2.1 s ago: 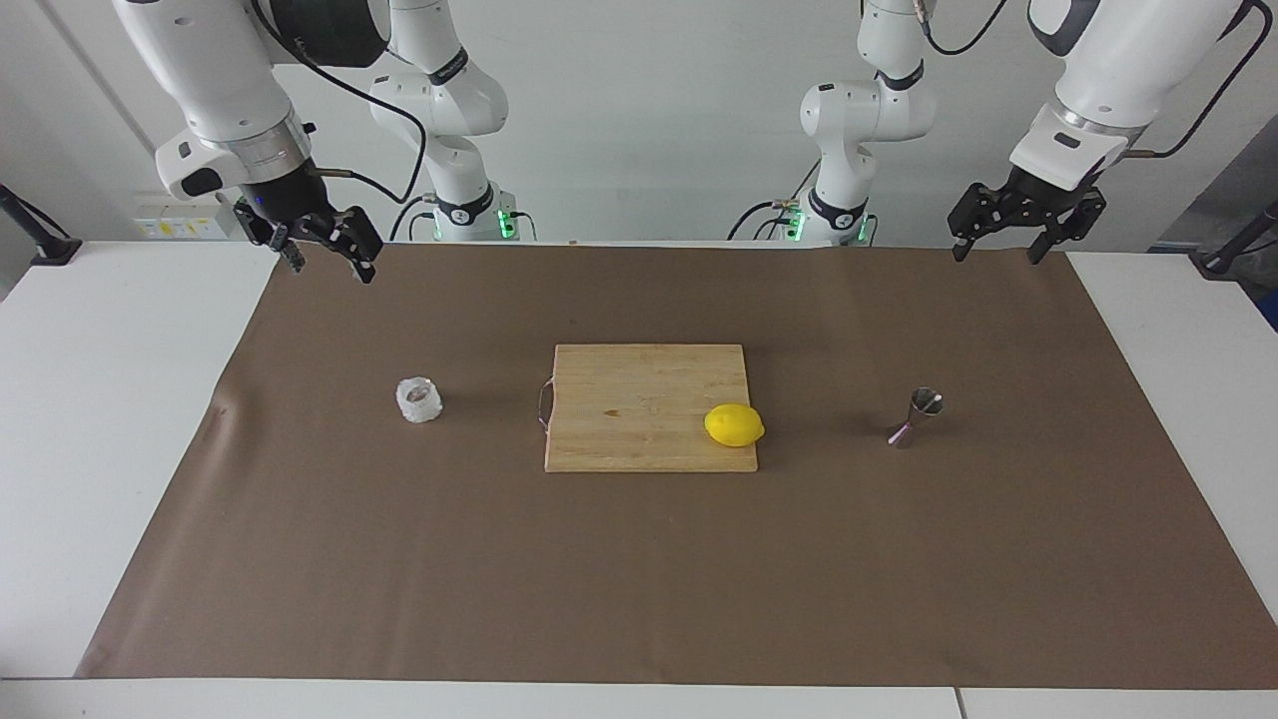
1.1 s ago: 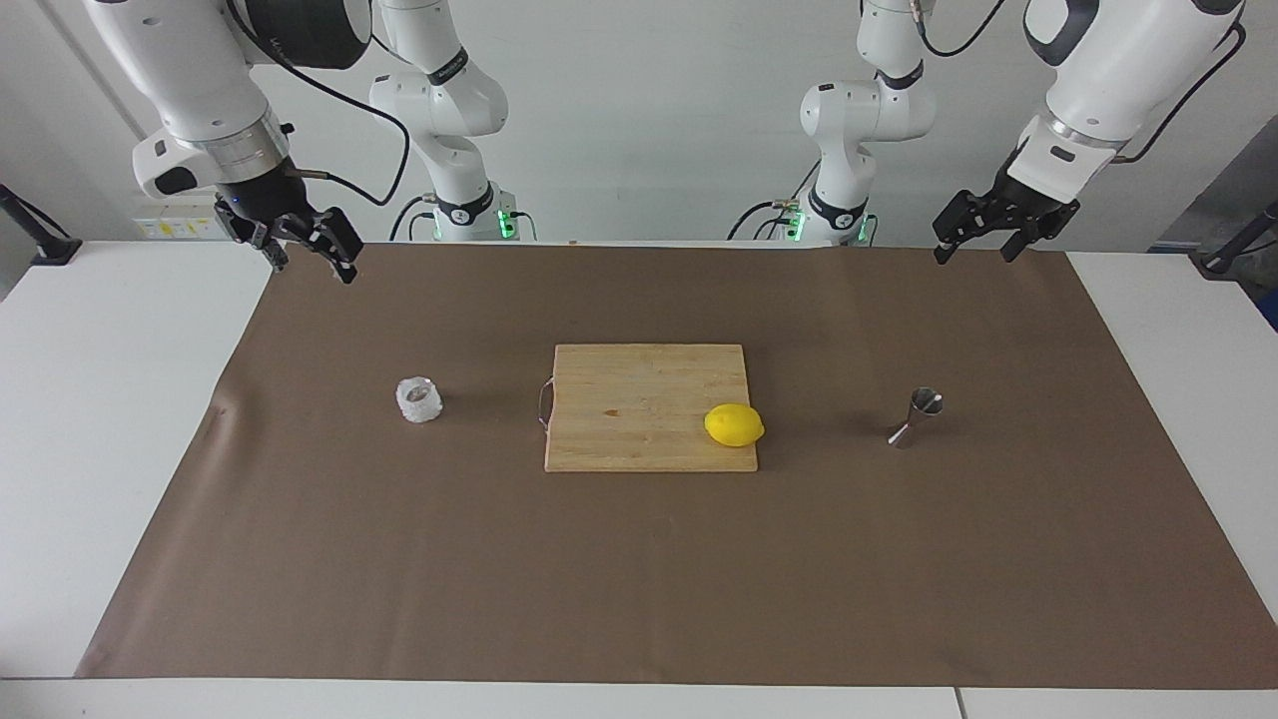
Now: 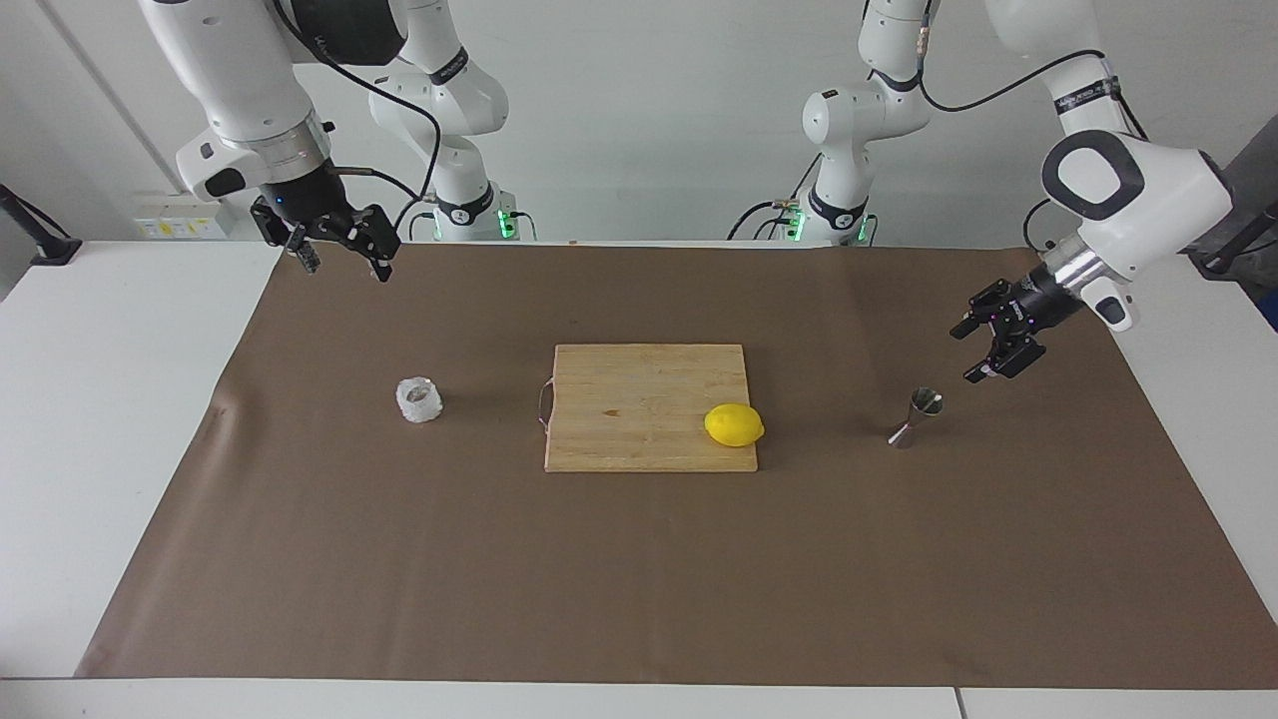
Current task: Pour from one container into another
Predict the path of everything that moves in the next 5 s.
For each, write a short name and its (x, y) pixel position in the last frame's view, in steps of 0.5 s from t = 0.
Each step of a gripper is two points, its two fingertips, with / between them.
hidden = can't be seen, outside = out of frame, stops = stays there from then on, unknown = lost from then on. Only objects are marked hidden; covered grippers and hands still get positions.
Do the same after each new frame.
robot's left gripper: (973, 380)/(959, 340) (975, 428)/(949, 386) (958, 437)/(932, 394) (944, 439)/(918, 397) (947, 441)/(921, 399) (939, 438)/(915, 399) (939, 436)/(917, 397) (940, 434)/(920, 397) stops

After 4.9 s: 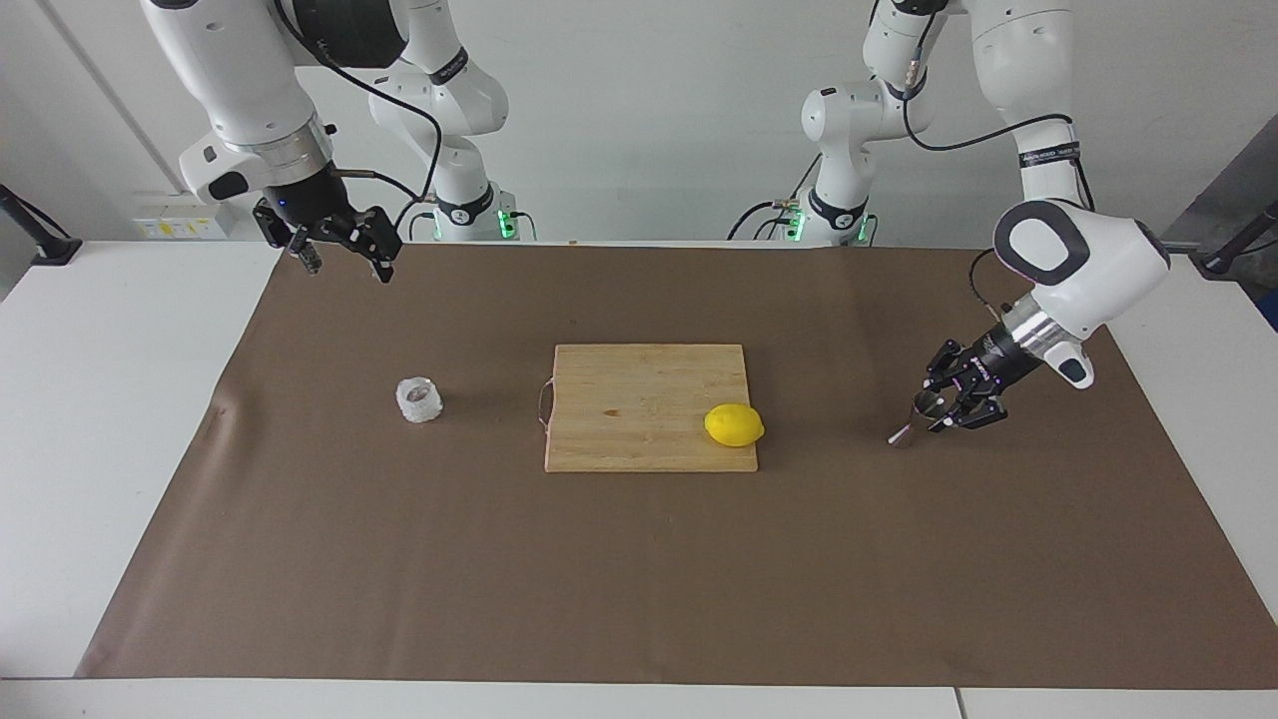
metal jigger: (915, 417) (917, 417) (921, 411) (863, 400) (708, 374) (636, 362) (623, 371) (616, 370) stops
robot's left gripper: (937, 431)/(922, 406) (938, 430)/(925, 407) (943, 425)/(929, 401) (885, 413)/(872, 387) (726, 386)/(716, 359) (648, 369)/(640, 346) (631, 381)/(625, 358) (621, 379)/(616, 357) (620, 379)/(614, 355) (640, 380)/(631, 338) (756, 360)/(748, 316)

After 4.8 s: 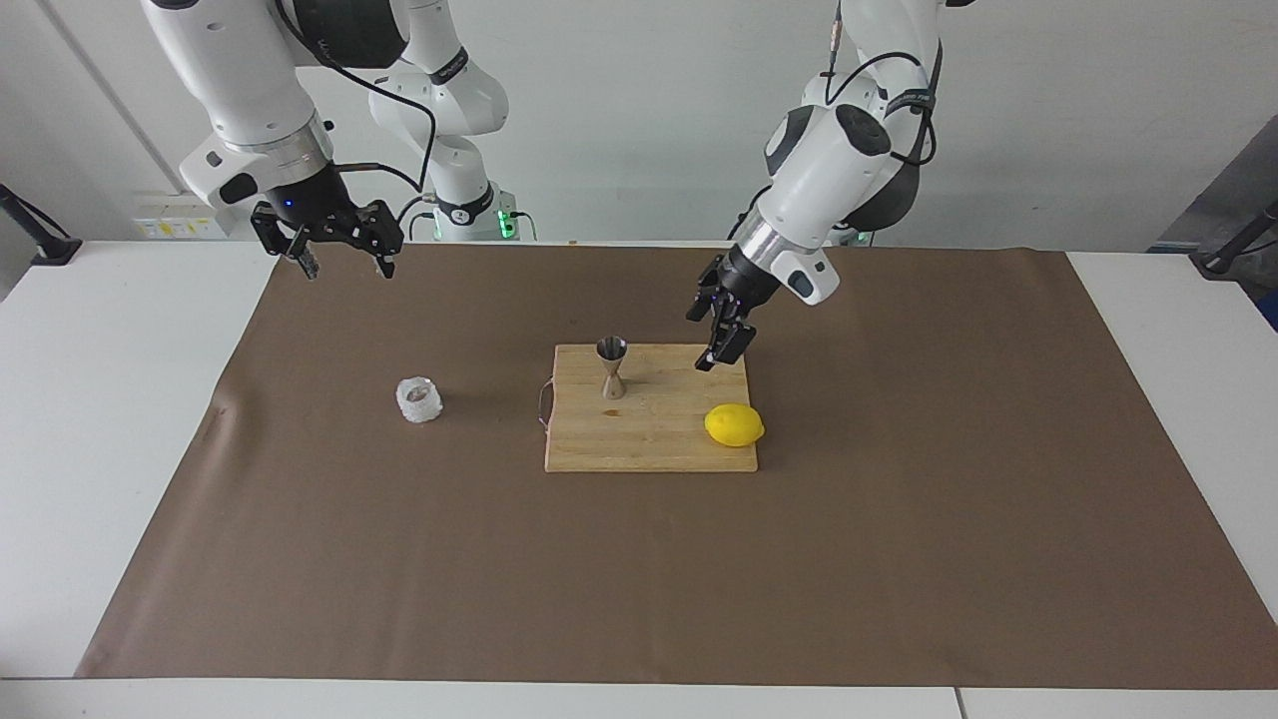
small clear glass cup: (419, 399) (419, 399) (419, 399) (419, 399) (419, 399) (419, 399) (419, 399) (419, 399) (419, 399) (430, 396) (449, 391)
robot's left gripper: (703, 367)/(694, 322) (838, 340)/(837, 298) (914, 342)/(946, 316) (968, 328)/(1029, 327) (986, 290)/(1055, 290) (984, 280)/(1053, 281) stops
robot's right gripper: (317, 273)/(388, 273) (327, 297)/(396, 273) (340, 337)/(385, 293) (354, 369)/(377, 321) (377, 403)/(389, 357) (400, 419)/(410, 374) (412, 428)/(420, 384) (417, 428)/(424, 385) (423, 428)/(431, 386) (429, 420)/(433, 395) (451, 417)/(456, 392)

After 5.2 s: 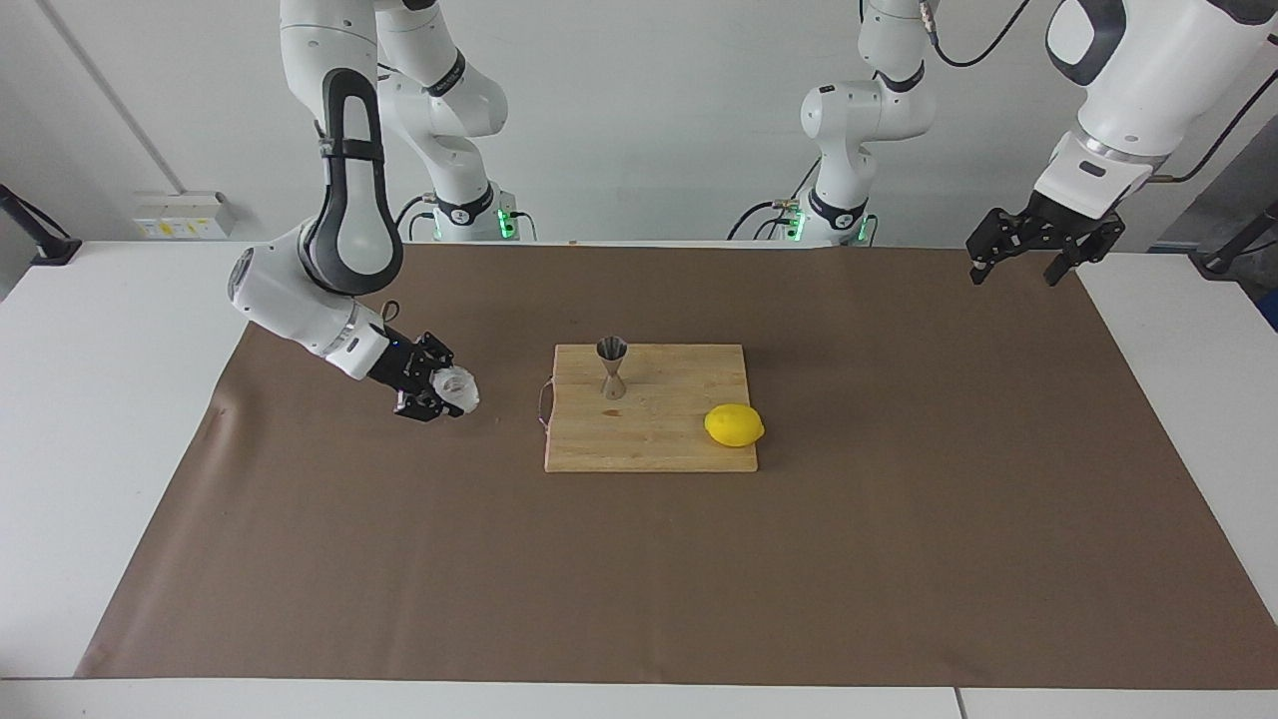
small clear glass cup: (455, 389) (497, 378) (535, 368) (548, 354) (565, 341) (576, 338) (581, 339) stops
robot's right gripper: (463, 414)/(468, 389) (497, 405)/(504, 378) (537, 393)/(543, 367) (542, 380)/(546, 353) (557, 367)/(560, 342) (566, 366)/(571, 341) (569, 367)/(573, 343) (575, 365)/(578, 343) stops

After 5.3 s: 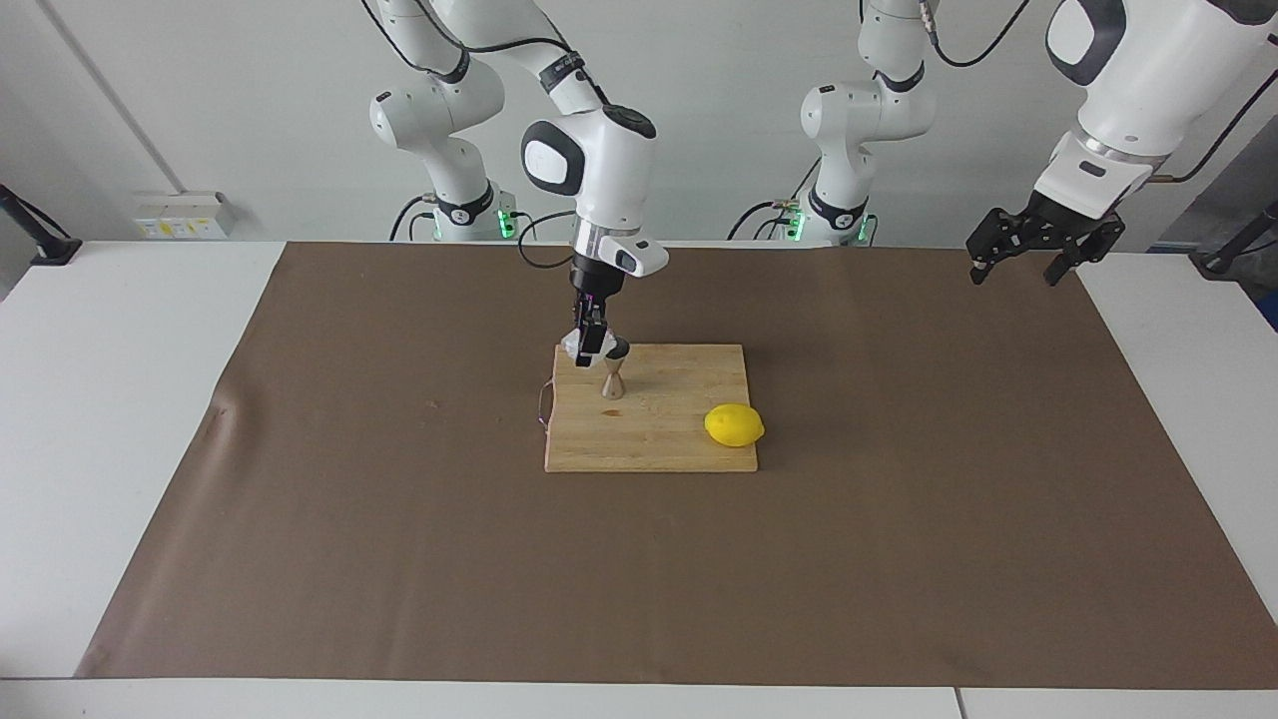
small clear glass cup: (589, 344) (588, 344) (588, 345) (587, 346) (584, 344) (581, 342) (553, 351) (514, 362) (467, 374) (446, 383) (441, 390)
robot's right gripper: (584, 366)/(581, 348) (583, 367)/(579, 349) (582, 367)/(579, 349) (582, 367)/(579, 349) (584, 364)/(583, 346) (576, 366)/(577, 346) (549, 377)/(551, 354) (507, 391)/(509, 366) (469, 401)/(472, 377) (450, 406)/(454, 382) (445, 413)/(449, 389)

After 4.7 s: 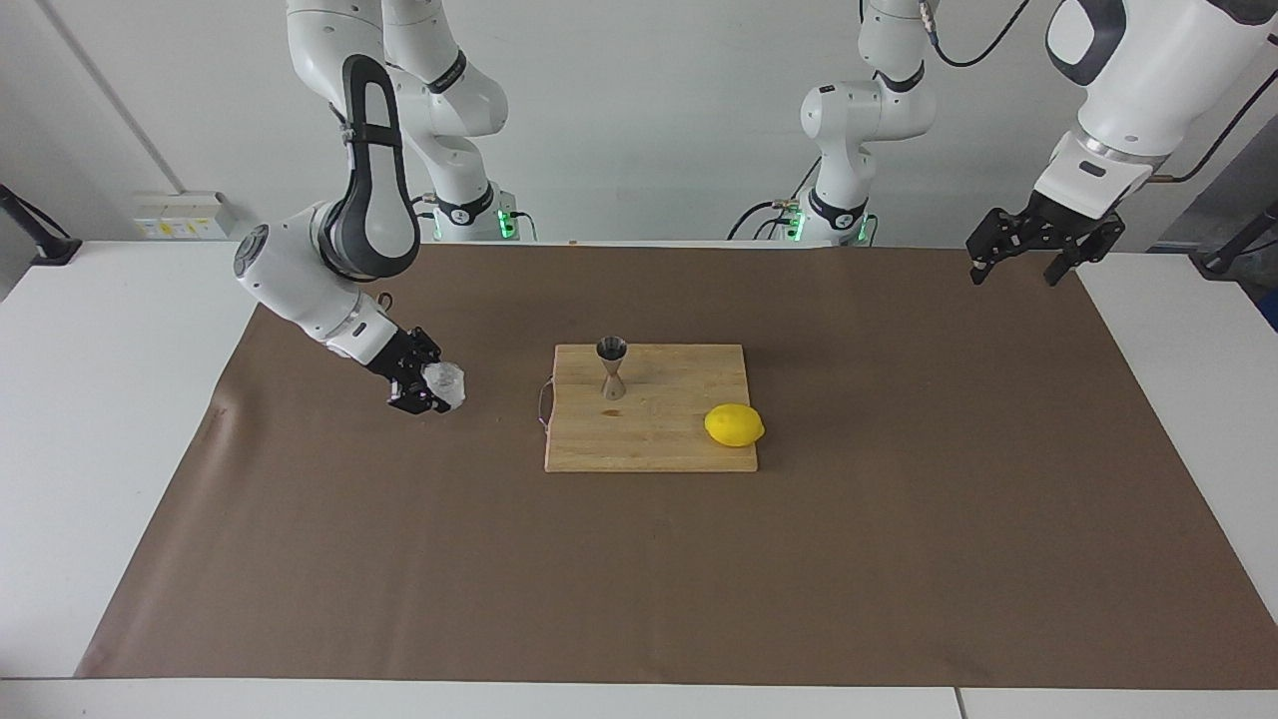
robot's right gripper: (448, 410)/(452, 386) (444, 414)/(448, 390) (440, 419)/(446, 383) (431, 417)/(440, 373) (402, 402)/(427, 357) (381, 373)/(418, 327) (352, 346)/(409, 307) (333, 318)/(406, 297) (327, 304)/(400, 303) (332, 284)/(405, 289) (333, 277)/(405, 283)

